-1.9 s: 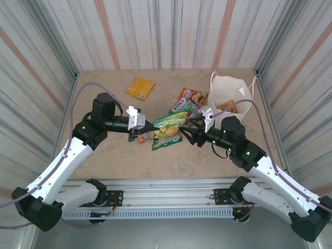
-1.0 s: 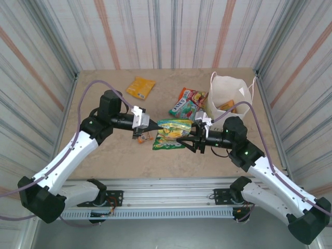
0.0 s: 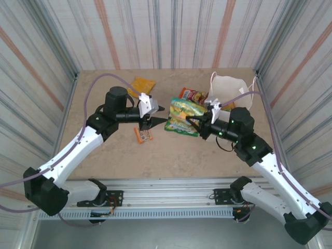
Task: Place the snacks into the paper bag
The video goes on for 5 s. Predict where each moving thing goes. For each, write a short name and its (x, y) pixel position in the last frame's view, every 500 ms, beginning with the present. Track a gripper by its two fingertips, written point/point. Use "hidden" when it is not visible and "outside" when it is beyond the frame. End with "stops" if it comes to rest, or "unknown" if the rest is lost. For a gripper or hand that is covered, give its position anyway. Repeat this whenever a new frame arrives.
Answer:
green and yellow candy packet: (185, 117) (221, 87) (242, 75) (236, 88) (228, 96) (225, 102) (223, 108) stops
robot's left gripper: (164, 110)/(166, 120) (170, 91)/(177, 98) (198, 84)/(204, 89) (211, 83)/(214, 85) (216, 87)/(216, 87) (208, 86)/(213, 89) (177, 97)/(187, 100) (158, 114)/(169, 113) (163, 116)/(172, 113) (166, 115)/(175, 113) (168, 115)/(177, 112)
robot's right gripper: (187, 118)/(189, 116) (222, 78)/(225, 78) (249, 75)/(252, 76) (237, 88)/(239, 89) (230, 91)/(236, 93) (229, 99)/(237, 100) (209, 124)/(217, 124) (204, 124)/(211, 124) stops

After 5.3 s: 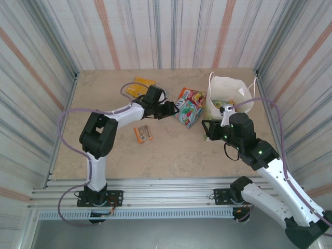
teal Fox's candy packet: (186, 112) (186, 112) (186, 112) (188, 113) (185, 109) (183, 120) (181, 129) (183, 133) (184, 136) (195, 125) (218, 103)
robot's left gripper: (169, 114)/(178, 111) (168, 112)/(178, 110) (170, 108)/(180, 108) (177, 111)/(182, 112) (176, 105)/(177, 106) (170, 106)/(171, 107) (170, 126)/(170, 128) (171, 132)/(171, 134) (171, 132)/(171, 134) (172, 117)/(174, 132) (176, 99)/(184, 112)
robot's right gripper: (203, 122)/(211, 122) (203, 123)/(211, 122) (200, 124)/(208, 123) (201, 125)/(209, 124) (203, 125)/(211, 124) (202, 126)/(210, 123) (196, 135)/(203, 127) (189, 142)/(196, 132) (189, 140)/(190, 138) (195, 135)/(196, 134) (222, 111)/(223, 110)

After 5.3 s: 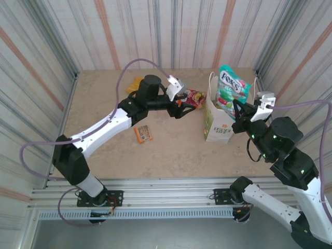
teal Fox's candy packet: (231, 91) (245, 78) (240, 84) (239, 92) (236, 99) (229, 101) (223, 105) (219, 107) stops
robot's left gripper: (187, 96)/(194, 108) (203, 89)/(210, 98) (211, 88)/(214, 90) (213, 89)/(213, 89) (213, 90)/(213, 90) (212, 89)/(214, 90) (210, 87)/(213, 90) (198, 85)/(206, 93) (165, 92)/(176, 96) (165, 102)/(175, 104) (170, 101)/(180, 101)
robot's right gripper: (234, 101)/(236, 101) (246, 87)/(248, 87) (239, 88)/(240, 89) (239, 97)/(240, 97) (238, 100)/(239, 100) (223, 96)/(231, 98) (226, 92)/(234, 93) (221, 94)/(229, 96) (214, 112)/(221, 112) (202, 132)/(210, 129) (195, 150)/(202, 145)

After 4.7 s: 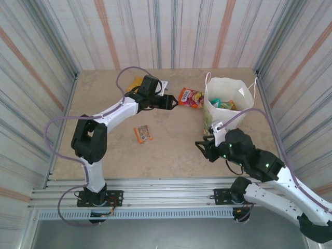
orange and red Fox's candy packet: (192, 99) (192, 99) (192, 99) (192, 99) (190, 100) (182, 106) (172, 112) (163, 119) (165, 129) (168, 134) (169, 136)
robot's left gripper: (167, 103)/(177, 104) (172, 100)/(182, 100) (177, 102)/(186, 102) (179, 104)/(186, 105) (182, 105)/(182, 105) (170, 117)/(170, 117) (159, 117)/(160, 117) (155, 118)/(155, 118) (156, 124)/(156, 124) (157, 127)/(157, 127) (158, 128)/(158, 128)
robot's right gripper: (196, 143)/(204, 138) (195, 151)/(202, 145) (194, 152)/(202, 146) (194, 151)/(202, 145) (195, 151)/(203, 145) (192, 151)/(200, 145) (187, 147)/(194, 141) (181, 139)/(188, 132) (177, 133)/(184, 127) (178, 130)/(186, 122) (172, 135)/(177, 127)

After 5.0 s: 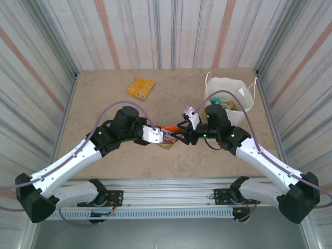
orange and red Fox's candy packet: (169, 136) (169, 137) (170, 135) (171, 132) (171, 134) (173, 133) (177, 128) (180, 121) (183, 119) (197, 106) (228, 79)
robot's left gripper: (158, 128)/(158, 128) (159, 127)/(159, 127) (158, 117)/(160, 130) (158, 127)/(160, 142) (165, 132)/(165, 143) (165, 136)/(165, 140) (169, 128)/(169, 132) (174, 124)/(175, 129) (175, 123)/(175, 129) (180, 104)/(184, 116) (195, 89)/(202, 99)
robot's right gripper: (173, 135)/(178, 126) (170, 135)/(173, 129) (174, 131)/(174, 131) (178, 132)/(178, 132) (177, 132)/(177, 132) (177, 133)/(178, 130) (184, 135)/(189, 124) (180, 132)/(183, 123) (181, 128)/(182, 125) (202, 110)/(204, 107) (231, 82)/(234, 81)

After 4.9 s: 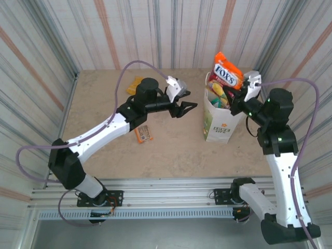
orange and red Fox's candy packet: (224, 79) (236, 77) (236, 87) (235, 94) (234, 96) (227, 100) (224, 100) (220, 100) stops
robot's left gripper: (189, 94)/(196, 104) (205, 87)/(212, 95) (214, 90)/(214, 90) (216, 92)/(216, 92) (216, 93)/(216, 93) (215, 89)/(217, 92) (200, 85)/(207, 93) (159, 102)/(168, 105) (131, 123)/(141, 121) (130, 113)/(139, 110) (128, 98)/(137, 95)
robot's right gripper: (224, 88)/(227, 86) (235, 83)/(238, 83) (236, 89)/(239, 89) (234, 96)/(238, 96) (232, 99)/(235, 99) (215, 97)/(224, 97) (219, 93)/(228, 94) (202, 111)/(210, 110) (181, 126)/(189, 124) (170, 126)/(179, 123) (161, 124)/(170, 120)

